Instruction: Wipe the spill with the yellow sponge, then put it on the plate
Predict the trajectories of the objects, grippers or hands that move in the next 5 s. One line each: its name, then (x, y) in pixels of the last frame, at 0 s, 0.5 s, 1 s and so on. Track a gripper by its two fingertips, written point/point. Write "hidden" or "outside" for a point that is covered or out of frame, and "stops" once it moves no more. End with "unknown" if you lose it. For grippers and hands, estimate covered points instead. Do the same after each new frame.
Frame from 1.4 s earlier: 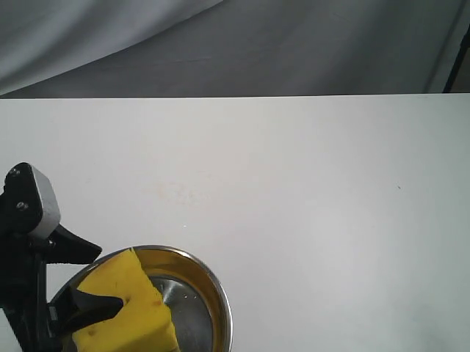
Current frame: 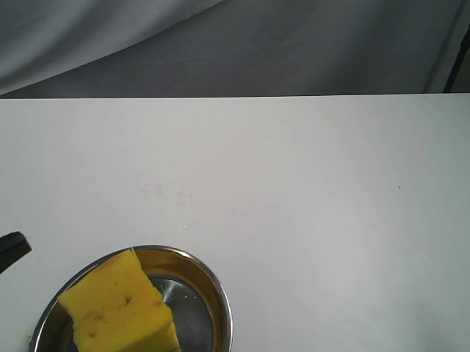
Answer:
robot's left gripper: outside/(20, 243) outside/(10, 247) outside outside outside outside outside outside outside outside outside

